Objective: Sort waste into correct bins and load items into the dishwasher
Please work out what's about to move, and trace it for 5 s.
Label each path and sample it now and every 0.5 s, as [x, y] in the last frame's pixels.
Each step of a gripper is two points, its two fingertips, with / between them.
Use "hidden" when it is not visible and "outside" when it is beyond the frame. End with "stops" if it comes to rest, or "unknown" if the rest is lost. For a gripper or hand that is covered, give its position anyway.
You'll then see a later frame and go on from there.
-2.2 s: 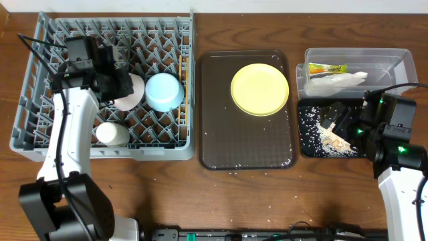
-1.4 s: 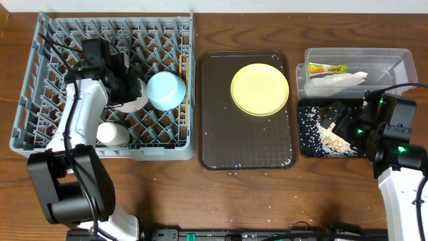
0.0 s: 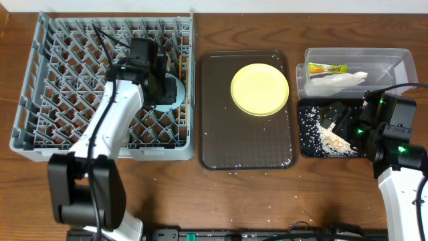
robot's left gripper: [165, 95]/[172, 95] [139, 98]/[168, 97] [128, 113]/[163, 114] [118, 103]/[157, 104] [115, 105]/[153, 106] [112, 128]/[149, 129] [117, 135]/[152, 135] [123, 133]/[156, 134] [123, 133]/[156, 134] [126, 137]/[158, 137] [126, 137]/[158, 137]

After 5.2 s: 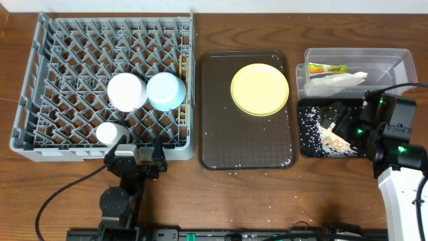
yellow plate: [259, 89] [259, 89] [259, 89] [259, 89] [254, 92] [241, 100] [243, 91] [228, 101] [214, 110] [204, 113] hidden
robot's left gripper: [126, 137]/[158, 137] [118, 128]/[153, 126] [128, 107]/[163, 106] [134, 116]/[168, 116] [134, 117]/[168, 117] [134, 118]/[168, 117] [148, 97]/[180, 102] [190, 104]/[207, 105] [200, 107]/[203, 107] [169, 107]/[173, 106] [80, 82]/[85, 81]
robot's right gripper: [322, 110]/[348, 127] [318, 105]/[342, 122] [250, 121]/[279, 126] [250, 98]/[264, 108] [256, 112]/[264, 122] [260, 120]/[260, 120] [272, 97]/[272, 97] [259, 93]/[259, 93] [241, 99]/[241, 99] [247, 98]/[263, 92] [258, 98]/[285, 95]

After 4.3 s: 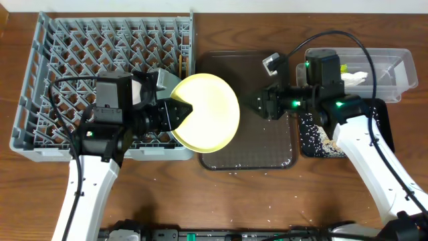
yellow plate: [204, 113] hidden [90, 80] hidden hidden [100, 92] [100, 92] [97, 92] stops
robot's left gripper: [188, 109]/[190, 109] [98, 94]/[103, 93] [82, 74]/[86, 75] [73, 76]/[77, 76] [86, 78]/[90, 79] [79, 77]/[99, 82] [70, 67]/[105, 70] [92, 88]/[128, 86] [101, 123]/[147, 135] [104, 128]/[149, 139] [104, 125]/[150, 138]
robot's right gripper: [241, 100]/[250, 94] [256, 100]/[282, 96] [259, 100]/[286, 97] [260, 100]/[287, 97] [260, 100]/[287, 97] [260, 100]/[287, 98] [260, 102]/[287, 99] [261, 101]/[289, 98] [279, 95]/[312, 85] [281, 97]/[315, 88] [281, 108]/[314, 100]

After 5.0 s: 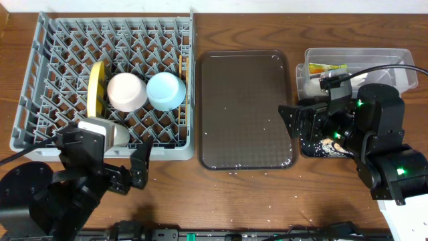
robot's left gripper: [104, 125]/[150, 138] [96, 118]/[140, 120] [110, 135]/[146, 133] [115, 137]/[150, 135] stops
robot's right gripper: [281, 108]/[314, 100] [281, 117]/[314, 110] [281, 117]/[314, 110] [281, 117]/[314, 110] [281, 117]/[314, 110] [288, 112]/[323, 100] [304, 139]/[343, 124] [303, 144]/[340, 134] stops

